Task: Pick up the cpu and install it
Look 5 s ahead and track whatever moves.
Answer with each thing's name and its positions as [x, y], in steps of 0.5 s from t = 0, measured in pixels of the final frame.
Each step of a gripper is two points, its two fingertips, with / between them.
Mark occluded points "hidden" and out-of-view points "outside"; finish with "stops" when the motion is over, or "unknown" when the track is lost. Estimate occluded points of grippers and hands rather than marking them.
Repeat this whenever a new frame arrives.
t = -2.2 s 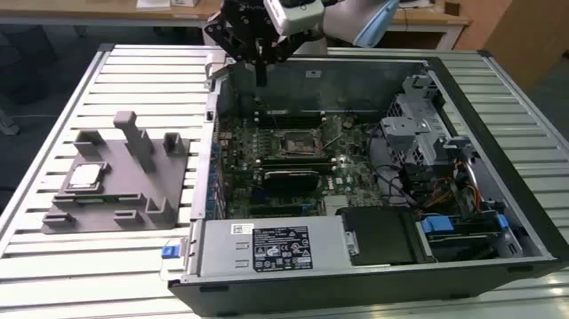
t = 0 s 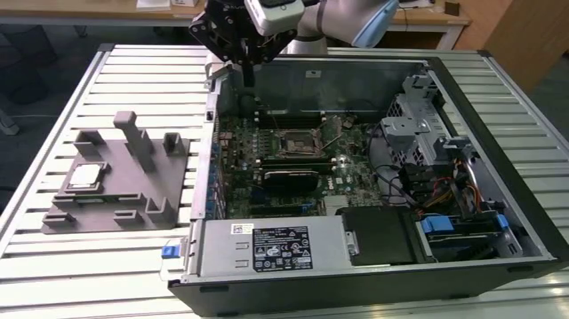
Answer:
gripper: [249, 90]/[249, 90] [242, 90]/[242, 90] [236, 91]/[235, 91] [231, 91]/[230, 91] [226, 91]/[226, 91] [221, 91]/[221, 91] [217, 91]/[217, 91] [212, 91]/[212, 91] [208, 92]/[207, 92] [203, 92]/[203, 92] [199, 92]/[199, 92]

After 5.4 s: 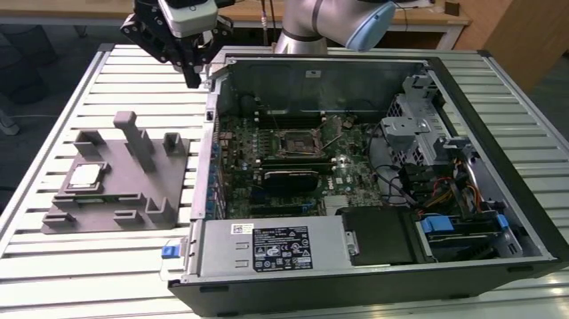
gripper: [197, 92]/[196, 92] [193, 92]/[193, 92] [188, 93]/[188, 93] [184, 93]/[183, 93] [179, 93]/[179, 93] [173, 93]/[173, 93] [166, 93]/[165, 93] [157, 94]/[156, 94] [147, 94]/[146, 94] [136, 95]/[135, 95] [124, 96]/[123, 96]

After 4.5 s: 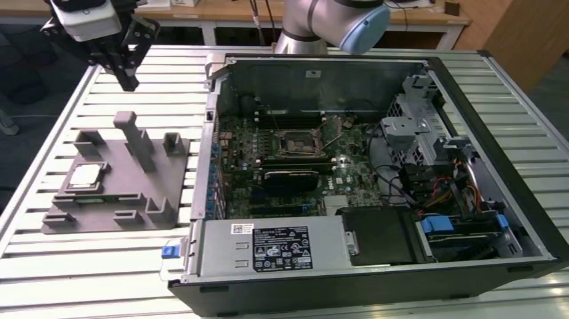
gripper: [136, 95]/[135, 95] [124, 96]/[123, 96] [113, 97]/[112, 97] [103, 98]/[103, 98] [93, 99]/[93, 99] [83, 100]/[83, 100] [72, 101]/[72, 101] [63, 102]/[63, 102] [57, 103]/[57, 103] [52, 104]/[52, 104] [47, 105]/[47, 105]

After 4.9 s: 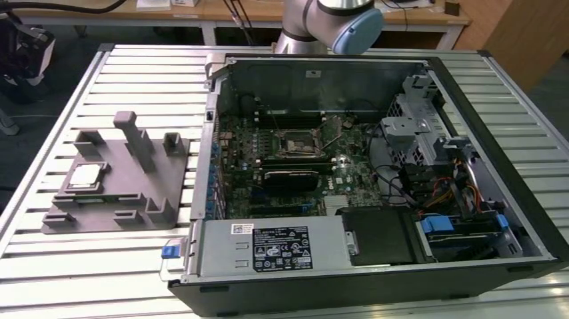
gripper: [48, 104]/[48, 104] [44, 105]/[43, 105] [42, 107]/[42, 106] [43, 108]/[42, 108] [43, 109]/[43, 109] [44, 111]/[44, 111] [46, 115]/[46, 115] [51, 120]/[46, 120] [59, 124]/[37, 124] [65, 126]/[31, 127] [65, 129]/[31, 130]

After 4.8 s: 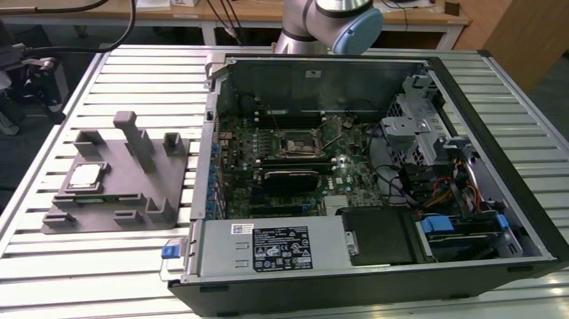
gripper: [65, 128]/[31, 129] [66, 131]/[32, 132] [67, 133]/[33, 134] [69, 135]/[35, 137] [71, 138]/[37, 139] [73, 140]/[39, 142] [75, 143]/[42, 145] [77, 146]/[44, 148] [79, 149]/[47, 151] [80, 151]/[49, 154] [82, 153]/[51, 155]

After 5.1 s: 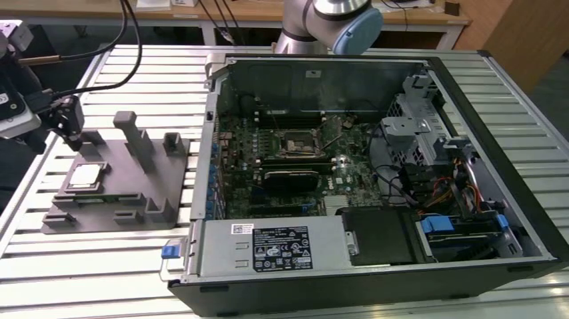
gripper: [82, 153]/[51, 156] [85, 156]/[54, 159] [89, 159]/[55, 162] [92, 162]/[58, 165] [94, 165]/[61, 168] [96, 167]/[63, 170] [97, 169]/[64, 172] [98, 171]/[66, 174] [100, 172]/[68, 175] stops

